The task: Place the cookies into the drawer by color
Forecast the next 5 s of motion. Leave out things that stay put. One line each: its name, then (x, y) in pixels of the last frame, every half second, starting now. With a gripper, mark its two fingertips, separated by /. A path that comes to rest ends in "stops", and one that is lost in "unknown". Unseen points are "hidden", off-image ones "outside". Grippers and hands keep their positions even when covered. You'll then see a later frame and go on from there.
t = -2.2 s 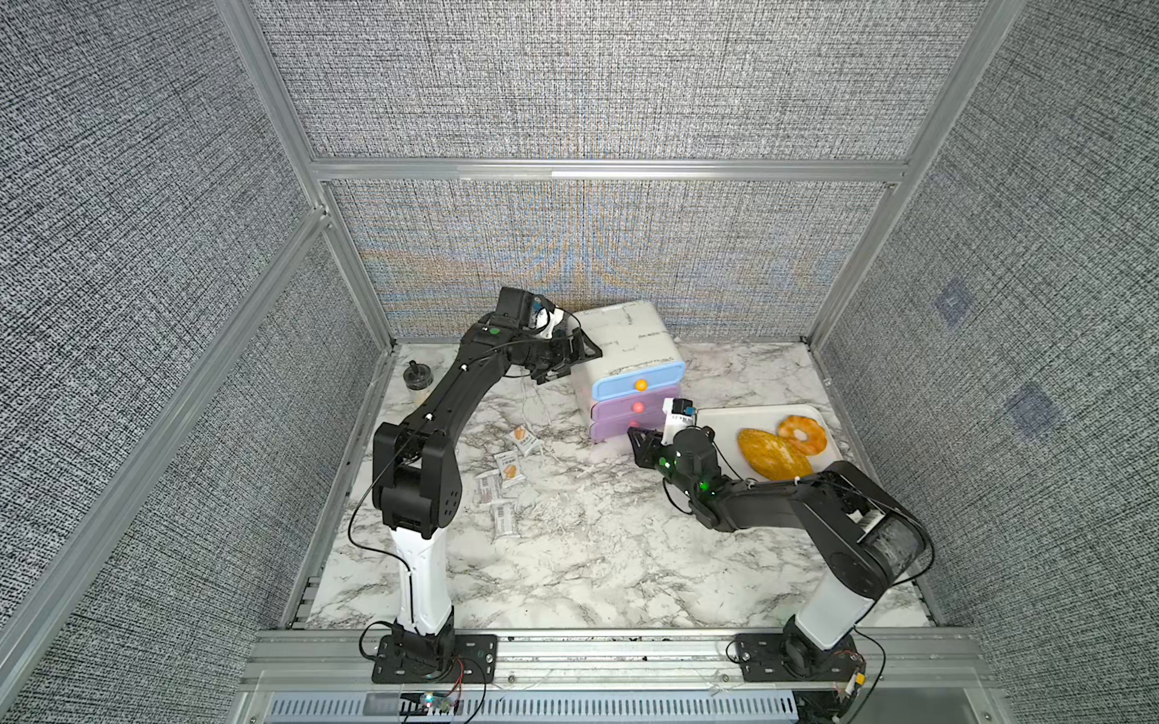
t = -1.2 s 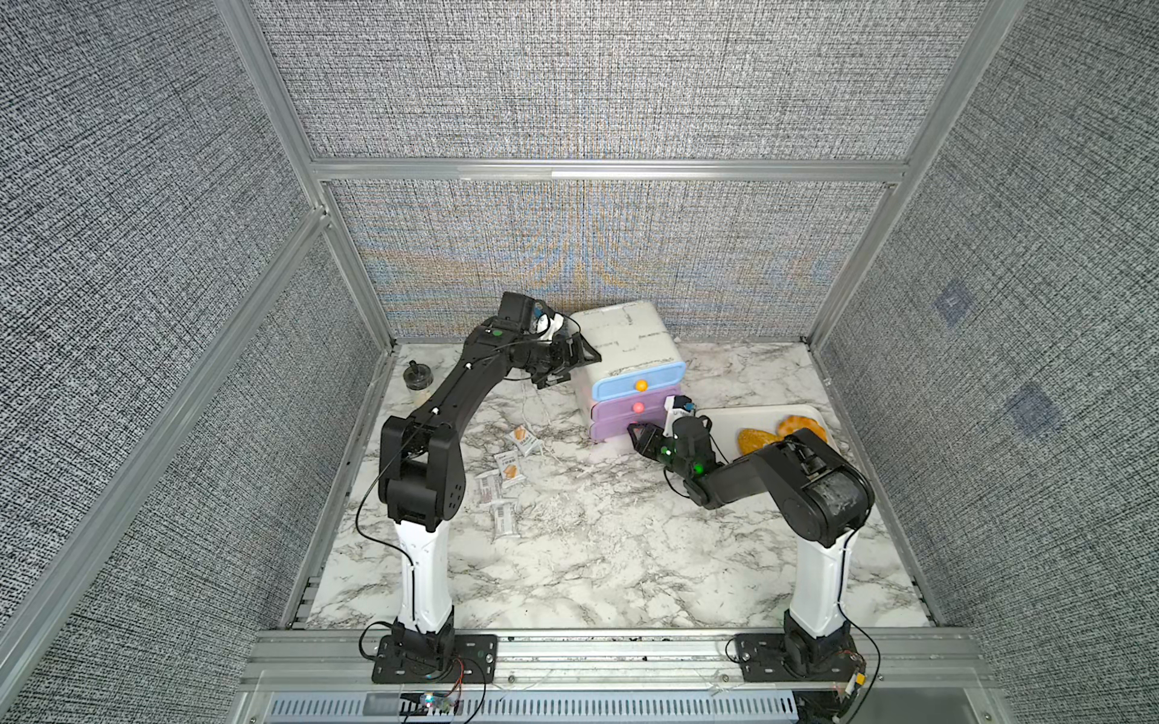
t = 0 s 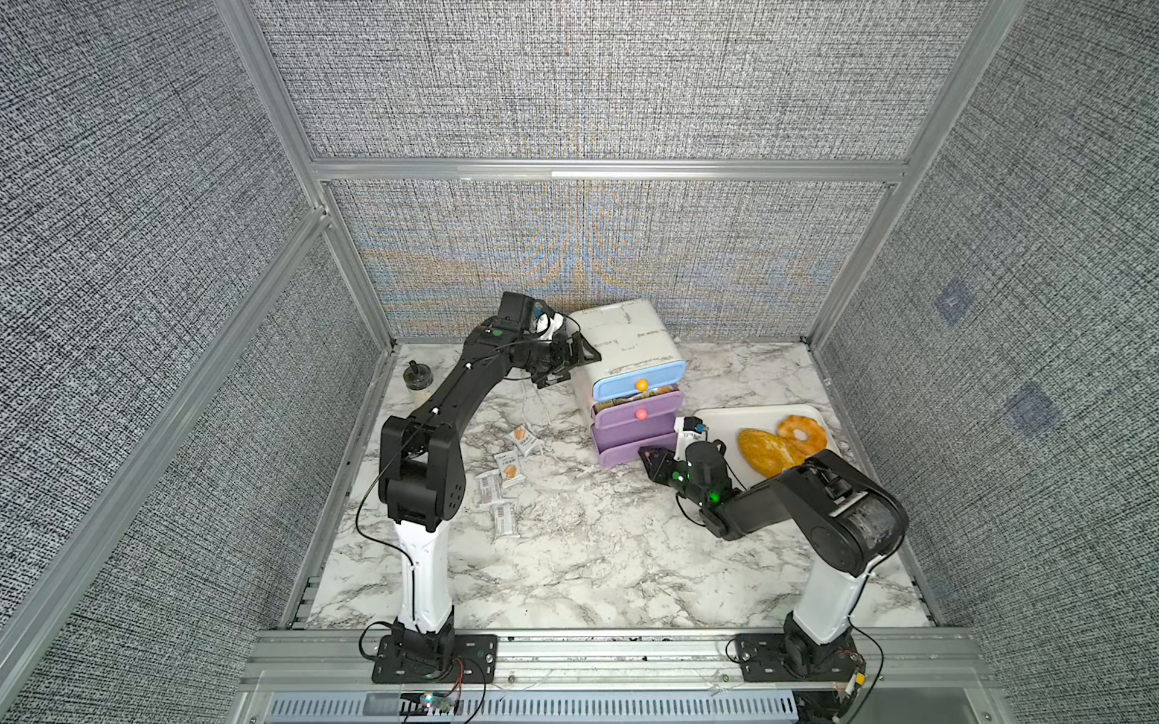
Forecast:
robot's left gripper: (570, 375)/(600, 357) (569, 374)/(599, 357) (561, 353)/(593, 338) (525, 393)/(562, 377) (493, 453)/(533, 435) (501, 438)/(539, 424) (506, 452)/(536, 437) (514, 450)/(532, 441) (523, 445)/(552, 433) (516, 453)/(546, 443) (523, 455)/(541, 449)
robot's right gripper: (641, 450)/(647, 452) (647, 472)/(654, 474) (645, 450)/(664, 453) (644, 406)/(649, 407) (642, 398)/(646, 399) (645, 442)/(660, 439) (656, 472)/(671, 467) (660, 478)/(675, 473) (666, 490)/(682, 486) stops

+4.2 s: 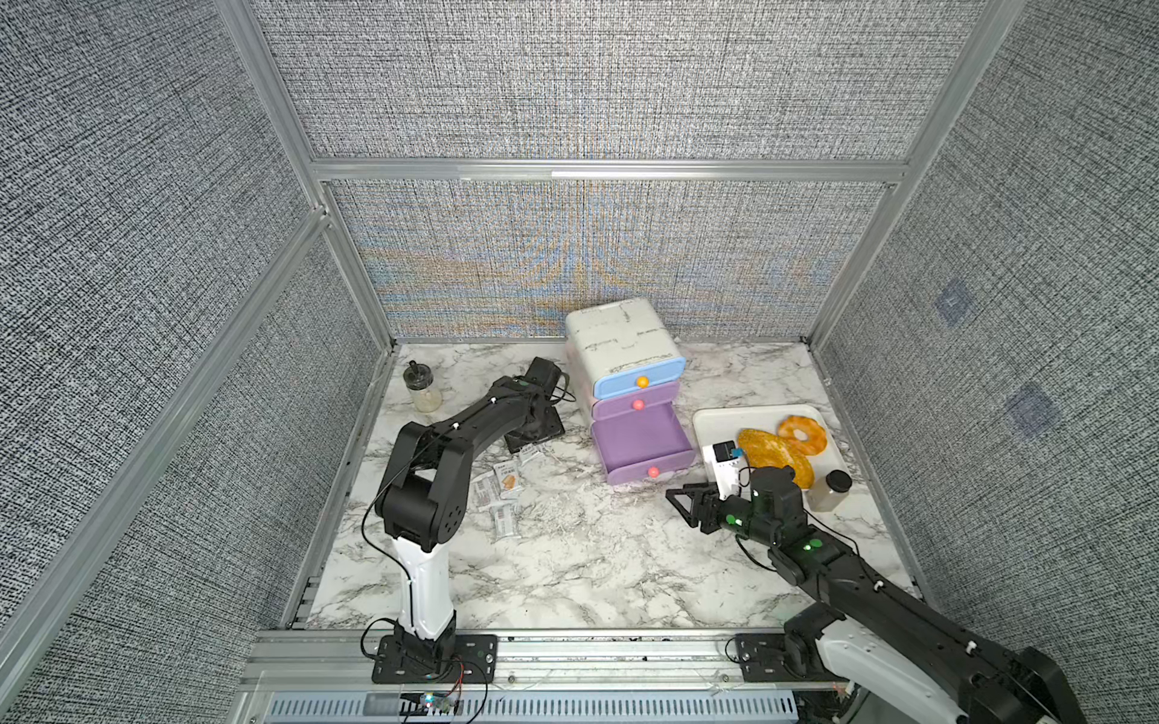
orange cookie packet: (532, 449) hidden hidden hidden (632, 453) (631, 452) (630, 451) (630, 451) (630, 451) (630, 451) hidden
robot's left gripper: (521, 444)/(551, 433) (516, 454)/(544, 445) (527, 449)/(544, 444) (581, 443)/(599, 440) (613, 435)/(637, 433) (570, 452)/(618, 448) (512, 499)/(560, 492) (484, 521)/(525, 509) (495, 522)/(522, 513) (509, 512)/(528, 506) (583, 465)/(602, 464)
robot's right gripper: (666, 493)/(682, 488) (665, 494)/(681, 489) (665, 496)/(681, 491) (678, 493)/(696, 490) (684, 494)/(702, 493) (678, 498)/(700, 495) (661, 516)/(689, 504) (642, 529)/(670, 510) (644, 525)/(672, 506) (647, 524)/(676, 507) (666, 514)/(704, 510)

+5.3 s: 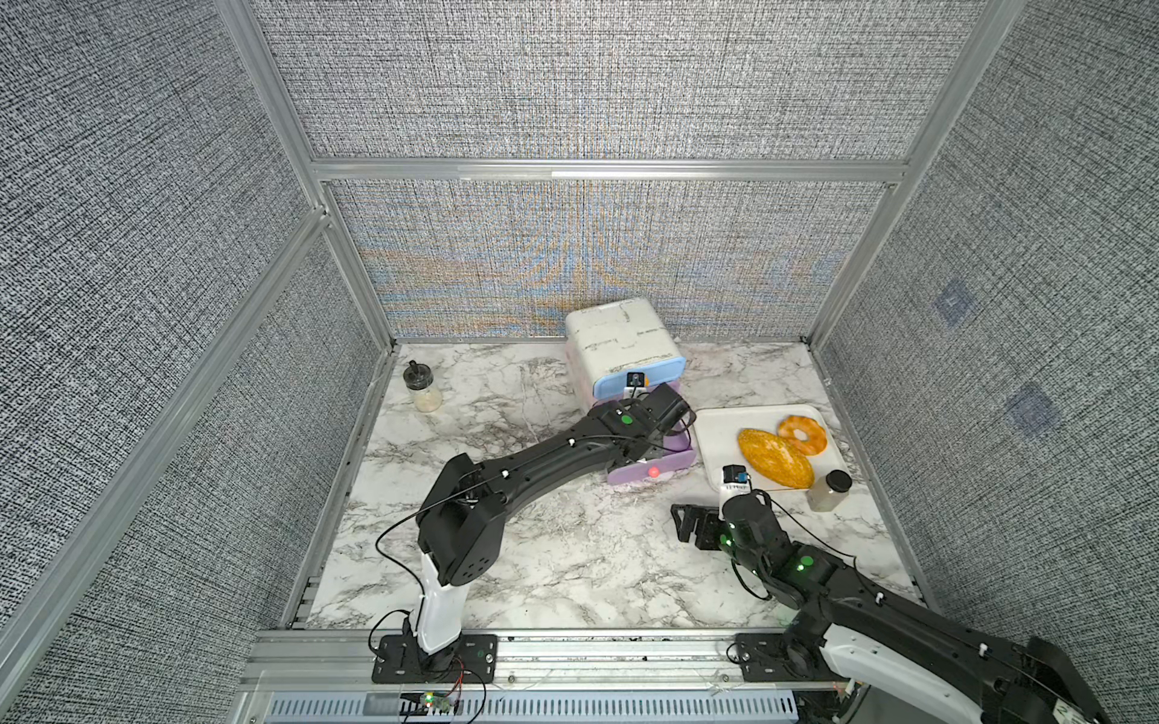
orange cookie packet: hidden hidden (507, 480) (507, 480) hidden (558, 550) hidden hidden hidden hidden hidden
white cookie packet: hidden hidden (485, 489) (485, 489) hidden (531, 557) stops
robot's left gripper: (625, 435)/(643, 436) (587, 421)/(630, 423) (494, 452)/(525, 444) (472, 477)/(500, 467) (490, 494)/(516, 484) (527, 532)/(555, 521) (476, 540)/(512, 520) (470, 547)/(507, 526) stops
robot's right gripper: (673, 509)/(713, 511) (664, 509)/(703, 512) (643, 531)/(672, 519) (623, 551)/(648, 530) (612, 544)/(640, 524) (596, 537)/(626, 517) (554, 540)/(586, 515) (543, 548)/(581, 523) (569, 560)/(604, 538) (553, 554)/(580, 530) (562, 551)/(577, 538)

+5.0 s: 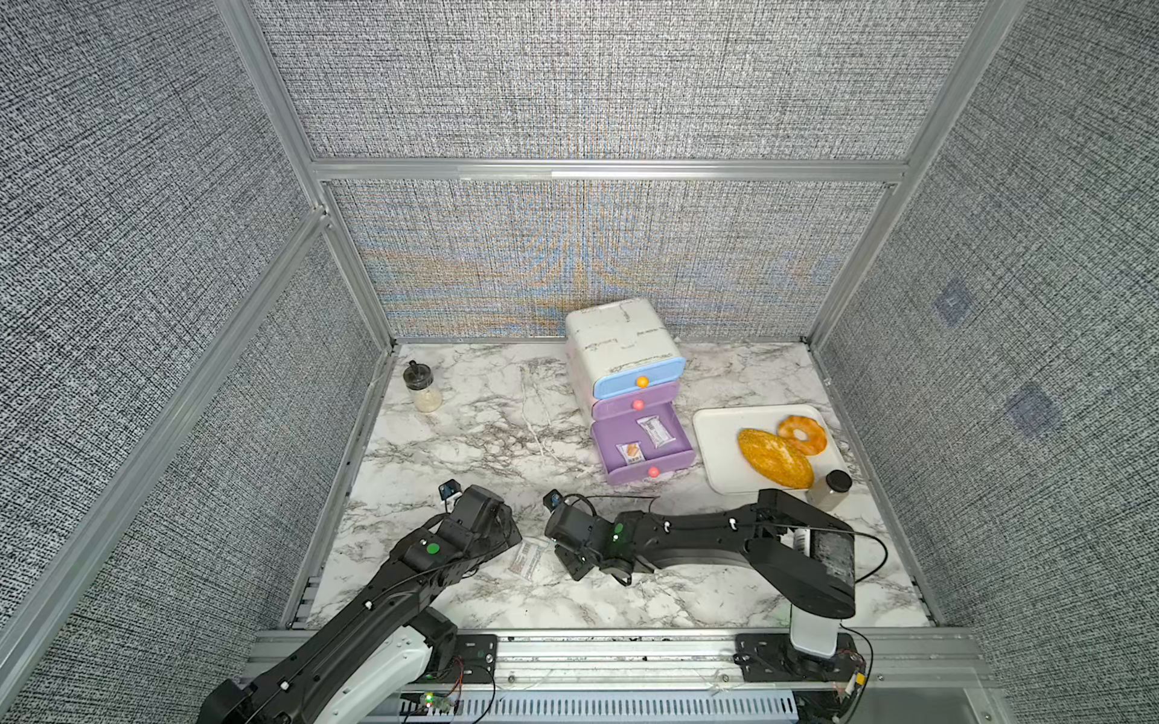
robot's left gripper: (468, 550)/(512, 525) (469, 548)/(512, 525) (475, 549)/(518, 528) (480, 550)/(524, 530) (486, 553)/(530, 534) (498, 559)/(541, 546) (518, 562)/(551, 557) (526, 558)/(559, 555) (540, 550)/(559, 548) (580, 506)/(599, 506) (629, 446)/(648, 451)
robot's right gripper: (564, 551)/(578, 538) (589, 518)/(606, 507) (649, 451)/(667, 447) (646, 426)/(662, 424) (623, 428)/(645, 425) (630, 459)/(654, 454) (637, 474)/(662, 467) (643, 477)/(669, 471) (652, 486)/(678, 480) (667, 489)/(708, 489) (697, 485)/(741, 496)

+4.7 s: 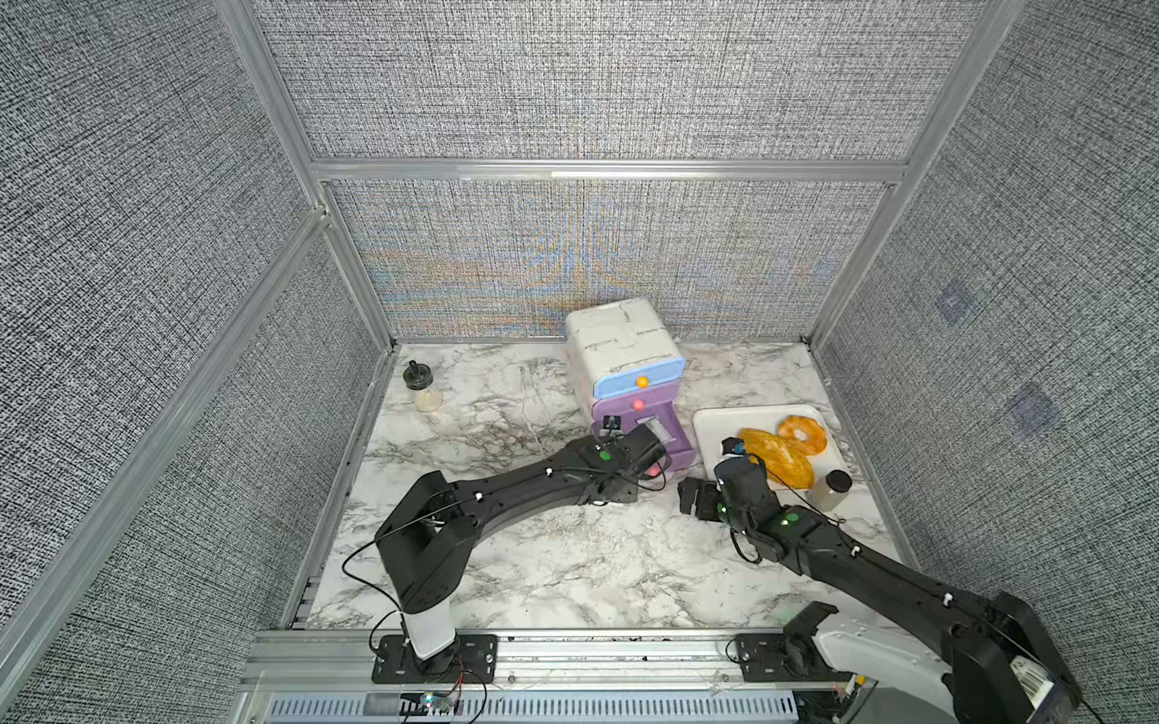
purple drawer with pink knob: (643, 443) (643, 443) (643, 443) (643, 443) (643, 443) (643, 443) (643, 443) (639, 429) (639, 428) (636, 421) (634, 417)
orange cookie packet: hidden hidden (636, 451) (636, 451) (635, 451) (634, 451) (636, 451) (628, 429) (628, 428) stops
orange cookie packet: hidden hidden hidden (614, 451) (614, 451) (614, 451) (616, 451) (610, 434) (610, 434) (609, 427) (607, 424)
robot's left gripper: (601, 482)/(620, 484) (643, 427)/(661, 432) (648, 406)/(669, 413) (623, 392)/(669, 401) (587, 368)/(637, 367) (581, 368)/(614, 350) (585, 372)/(611, 355) (582, 372)/(608, 356) (573, 376)/(608, 356) stops
robot's right gripper: (680, 486)/(723, 491) (708, 483)/(752, 497) (722, 481)/(765, 498) (698, 490)/(739, 496) (677, 504)/(710, 505) (668, 504)/(697, 505) (657, 477)/(672, 478) (646, 434)/(658, 436) (654, 458)/(661, 460) (641, 432)/(647, 435) (636, 442)/(641, 446)

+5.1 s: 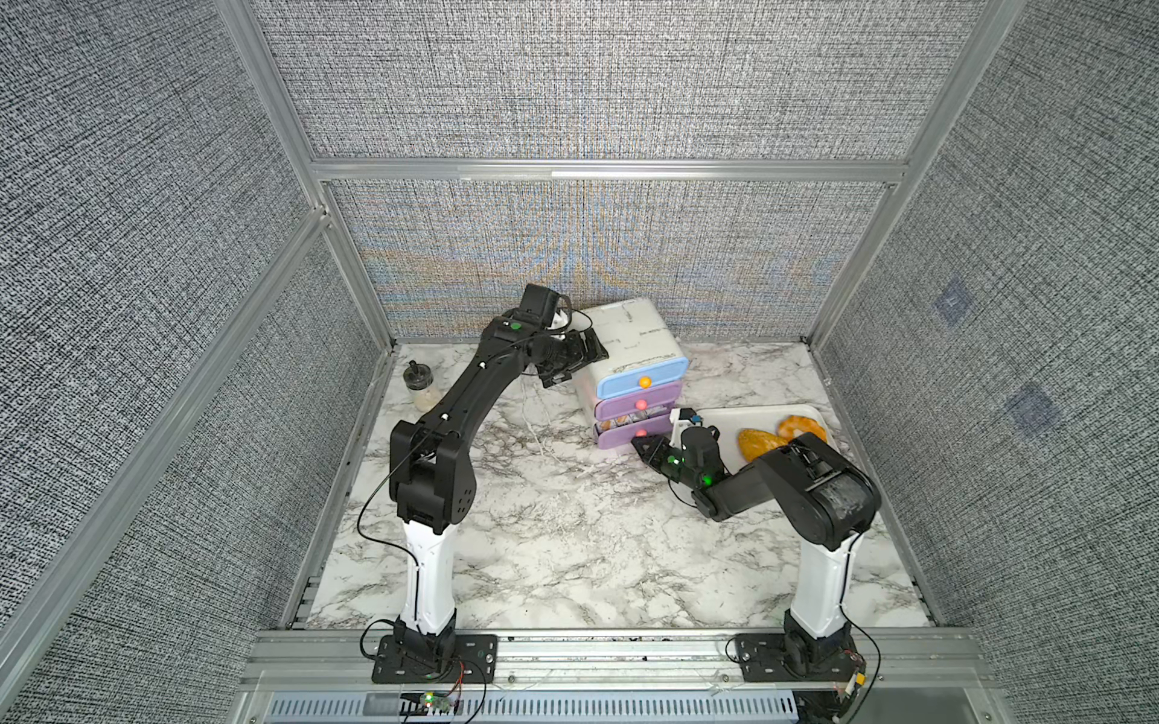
white drawer cabinet: (630, 366) (628, 366) (627, 364) (626, 364) (618, 364) (607, 385) (607, 404) stops
purple drawer with pink knob: (634, 416) (630, 409) (629, 404) (628, 404) (621, 404) (608, 427) (607, 447) stops
robot's left gripper: (571, 375)/(606, 355) (567, 371)/(603, 351) (562, 376)/(598, 356) (565, 371)/(600, 349) (572, 372)/(606, 351) (561, 396)/(593, 377) (556, 410)/(591, 390) (511, 410)/(554, 390) (443, 471)/(491, 450) (424, 468)/(473, 450) (399, 466)/(448, 450)
robot's right gripper: (634, 438)/(639, 441) (628, 425)/(632, 429) (639, 418)/(643, 422) (677, 345)/(695, 353) (648, 340)/(666, 343) (636, 372)/(655, 371) (642, 400)/(663, 398) (676, 385)/(715, 380) (697, 447)/(741, 434) (726, 449)/(772, 447) (727, 448)/(773, 445)

